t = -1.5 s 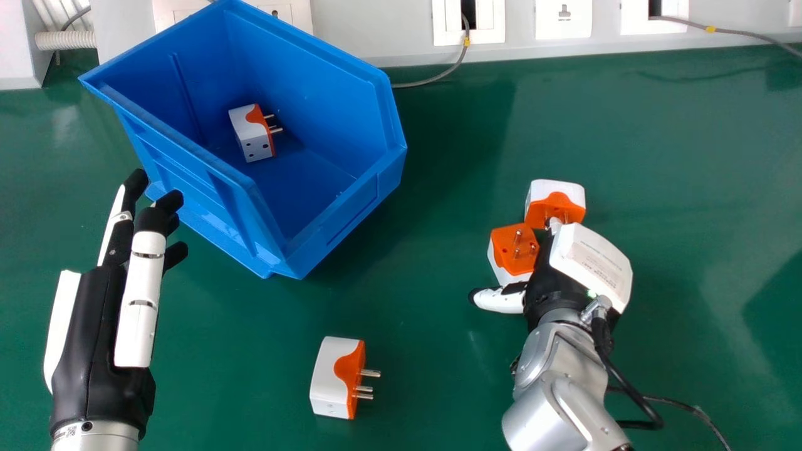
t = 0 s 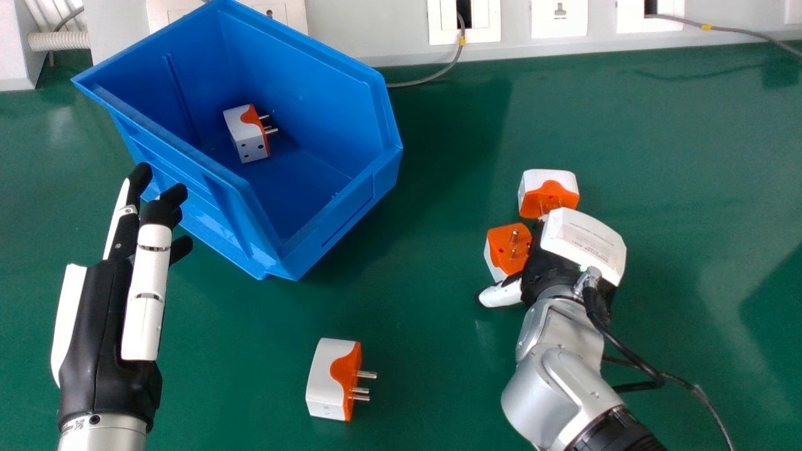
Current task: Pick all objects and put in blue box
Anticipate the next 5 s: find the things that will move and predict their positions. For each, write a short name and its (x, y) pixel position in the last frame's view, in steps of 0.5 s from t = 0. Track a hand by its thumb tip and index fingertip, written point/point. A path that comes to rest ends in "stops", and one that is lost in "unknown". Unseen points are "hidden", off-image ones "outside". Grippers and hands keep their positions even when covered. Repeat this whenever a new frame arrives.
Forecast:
white and orange plug adapter: (510, 254) (509, 254) (507, 254) (506, 254) (503, 254) (497, 254) (497, 254) (499, 259) (495, 273) (493, 280) (491, 279)
right robot hand: (481, 299)/(539, 227) (481, 301)/(535, 226) (480, 303)/(530, 226) (479, 304)/(526, 224) (475, 303)/(518, 222) (468, 302)/(507, 222) (463, 300)/(499, 222) (463, 297)/(487, 224) (460, 290)/(479, 233) (454, 285)/(480, 238) (450, 277)/(482, 235)

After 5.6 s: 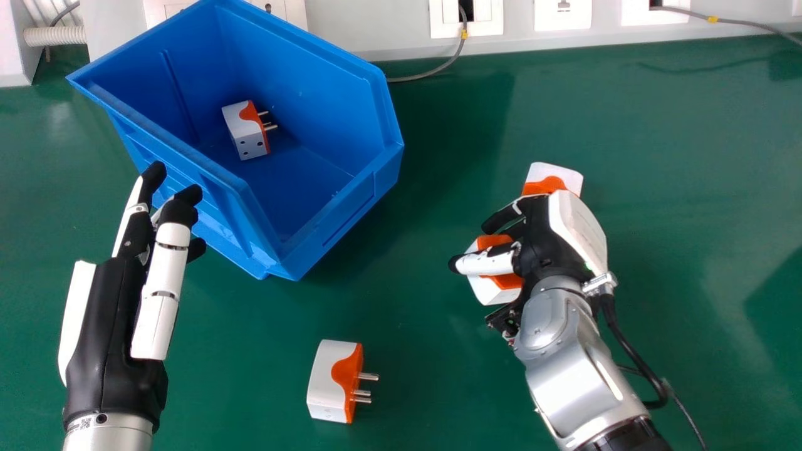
white and orange plug adapter: (495, 269) (510, 262) (509, 247) (497, 228) (479, 205) (449, 182) (418, 157) (393, 152) (367, 148) (351, 137) (337, 125)
left robot hand: (179, 204)/(158, 167) (178, 203)/(155, 165) (180, 203)/(158, 165) (180, 201)/(158, 164) (181, 200)/(159, 163) (188, 201)/(168, 163) (192, 205)/(170, 167) (197, 212)/(177, 174) (203, 218)/(183, 180) (212, 220)/(190, 181) (222, 220)/(198, 181)
right robot hand: (454, 264)/(486, 227) (470, 251)/(506, 220) (471, 233)/(508, 208) (458, 215)/(495, 185) (439, 194)/(478, 159) (409, 172)/(445, 133) (375, 149)/(411, 108) (349, 148)/(381, 102) (323, 147)/(351, 96) (308, 137)/(333, 88) (295, 124)/(319, 78)

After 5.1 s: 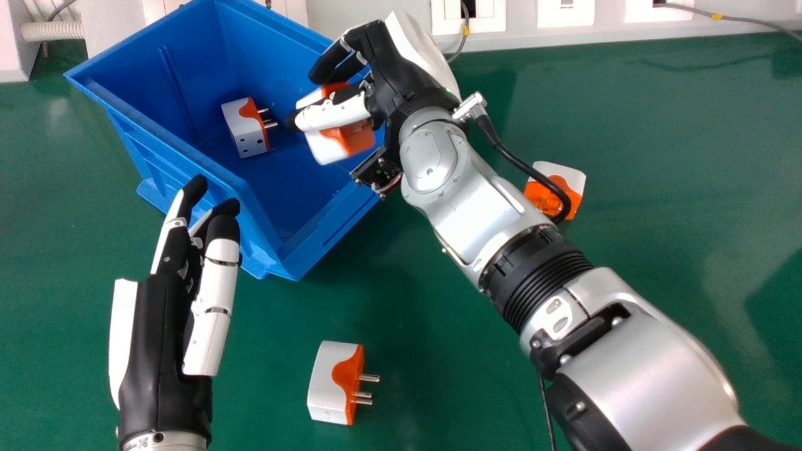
white and orange plug adapter: (335, 123) (305, 116) (298, 124) (298, 124) (293, 130) (247, 148) (204, 147) (208, 144) stops
left robot hand: (224, 220)/(199, 180) (234, 223)/(203, 182) (234, 228)/(202, 187) (244, 231)/(210, 190) (254, 235)/(219, 194) (258, 235)/(225, 195) (257, 232)/(224, 191) (256, 226)/(222, 184) (251, 220)/(217, 179) (229, 231)/(195, 187) (208, 241)/(174, 195)
right robot hand: (292, 121)/(316, 76) (279, 118)/(302, 74) (264, 115)/(283, 63) (264, 114)/(283, 62) (260, 119)/(277, 67) (238, 141)/(259, 56) (226, 146)/(258, 10) (225, 146)/(260, 2) (226, 149)/(257, 5) (271, 149)/(320, 8) (317, 149)/(382, 12)

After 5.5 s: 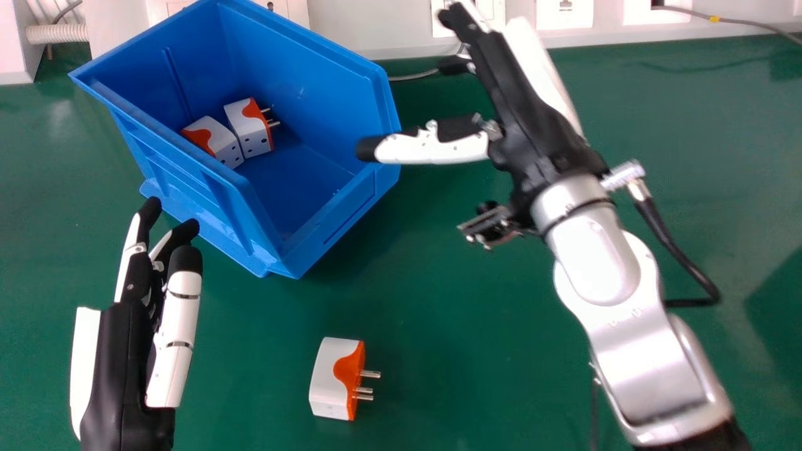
left robot hand: (187, 252)/(153, 203) (158, 273)/(127, 221) (133, 287)/(103, 231) (122, 297)/(90, 242) (117, 302)/(85, 248) (116, 304)/(81, 248) (108, 306)/(74, 251) (104, 308)/(68, 253) (102, 307)/(65, 252) (102, 314)/(67, 257) (99, 322)/(66, 265)
right robot hand: (362, 149)/(445, 15) (427, 220)/(501, 59) (453, 258)/(527, 100) (476, 252)/(548, 97) (501, 227)/(568, 83) (521, 211)/(577, 85) (529, 213)/(569, 108) (543, 233)/(574, 140) (536, 238)/(563, 144) (541, 241)/(562, 148) (542, 247)/(557, 156)

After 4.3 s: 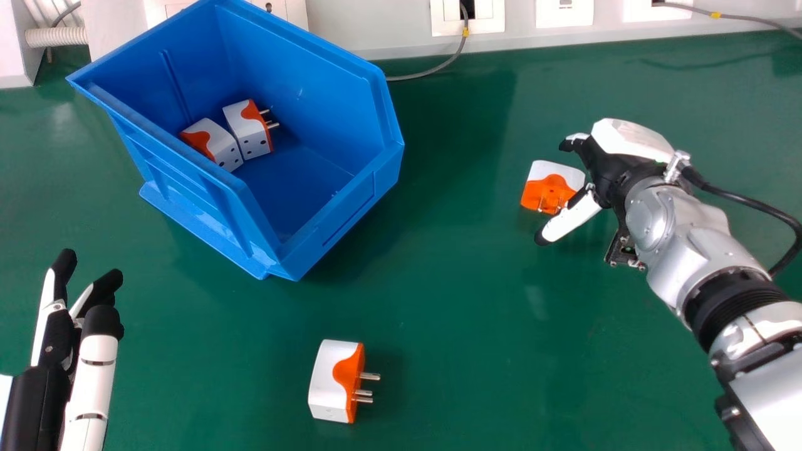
white and orange plug adapter: (551, 190) (551, 190) (551, 191) (550, 196) (547, 203) (547, 202) (546, 202) (546, 207) (545, 212) stops
left robot hand: (103, 311)/(68, 254) (100, 319)/(66, 262) (96, 327)/(63, 270) (90, 335)/(59, 279) (88, 342)/(60, 287) (87, 346)/(61, 289) (85, 350)/(61, 292) (83, 354)/(60, 294) (81, 358)/(58, 296) stops
right robot hand: (540, 238)/(564, 145) (542, 244)/(559, 153) (545, 250)/(558, 159) (547, 250)/(558, 161) (541, 247)/(552, 159) (534, 244)/(546, 158) (528, 241)/(540, 157) (524, 243)/(536, 159) (520, 246)/(531, 162) (526, 243)/(534, 170) (530, 242)/(537, 177)

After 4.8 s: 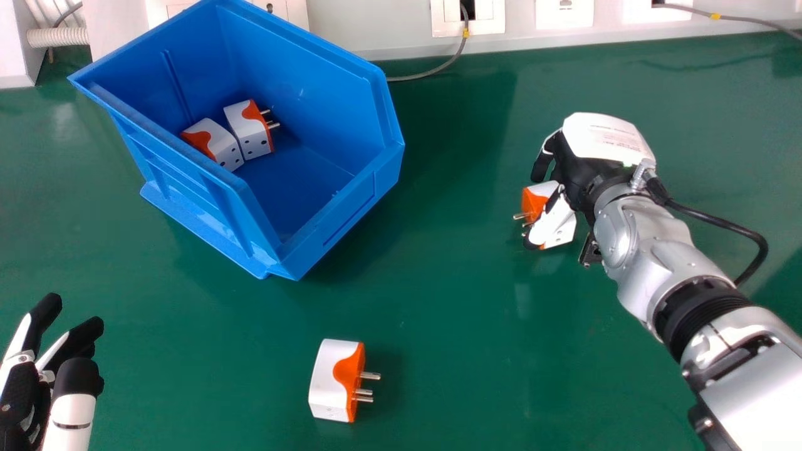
white and orange plug adapter: (548, 215) (548, 217) (541, 202) (527, 161) (512, 121) (468, 129) (412, 147) (336, 151) (278, 135) (266, 133) (281, 139)
left robot hand: (79, 363)/(54, 298) (74, 360)/(51, 296) (99, 341)/(70, 276) (110, 328)/(83, 266) (121, 315)/(95, 256) (130, 308)/(104, 250) (142, 306)/(112, 250) (155, 305)/(118, 249) (166, 308)/(127, 253) (179, 314)/(140, 258) (184, 320)/(146, 261)
right robot hand: (530, 242)/(536, 175) (529, 242)/(538, 180) (524, 229)/(534, 169) (510, 195)/(521, 128) (495, 161)/(509, 87) (453, 174)/(466, 92) (400, 196)/(407, 104) (332, 200)/(328, 109) (274, 184)/(265, 98) (260, 178)/(248, 99) (273, 179)/(258, 97)

